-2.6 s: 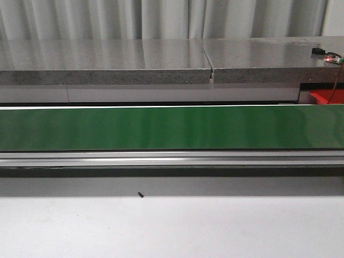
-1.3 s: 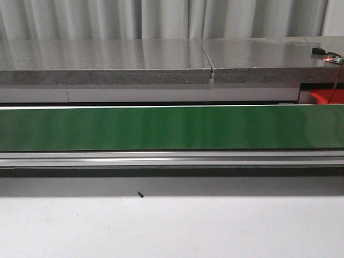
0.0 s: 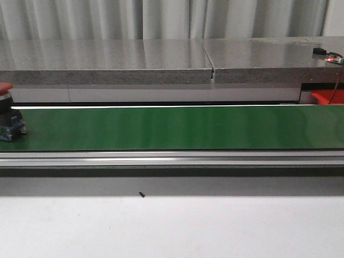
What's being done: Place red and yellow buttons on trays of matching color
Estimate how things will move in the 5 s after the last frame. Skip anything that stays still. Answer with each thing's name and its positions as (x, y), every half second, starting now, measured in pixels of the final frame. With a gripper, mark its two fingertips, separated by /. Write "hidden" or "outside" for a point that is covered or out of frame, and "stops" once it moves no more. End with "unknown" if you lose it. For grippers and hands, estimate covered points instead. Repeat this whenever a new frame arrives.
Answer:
red mushroom push button: (8, 112) (23, 112) (41, 111) (58, 111) (75, 111) (93, 111) (111, 111) (131, 111) (150, 111) (170, 110) (187, 110)
red mushroom push button: hidden hidden hidden hidden hidden hidden hidden hidden (1, 127) (7, 111) (20, 110)

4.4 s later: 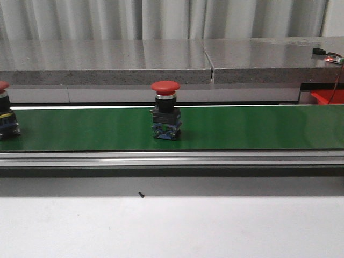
red mushroom push button: (166, 110) (183, 110) (200, 110) (218, 110) (236, 110) (252, 108) (275, 94) (342, 58) hidden hidden hidden
red mushroom push button: (5, 111) (18, 111) (32, 110) (48, 110) (66, 110) (83, 109) (100, 109) (114, 109) (130, 109) (146, 109) (162, 109)
robot's right gripper: outside outside outside (271, 34)/(307, 32) (244, 75)/(275, 71) (248, 98)/(270, 90) (266, 77)/(284, 70) outside outside outside outside

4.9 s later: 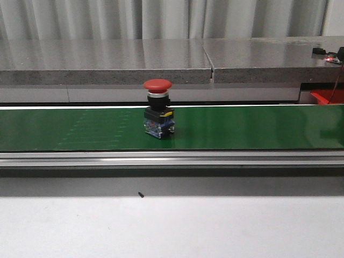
red mushroom push button: (159, 109) (174, 109) (192, 108) (209, 108) (225, 108) (241, 108) (259, 108) (295, 82) (332, 57) hidden hidden
robot's right gripper: outside outside outside outside (327, 65)/outside (275, 78)/(297, 79) (259, 95)/(278, 94) (259, 82)/(274, 81) (328, 35)/outside outside outside

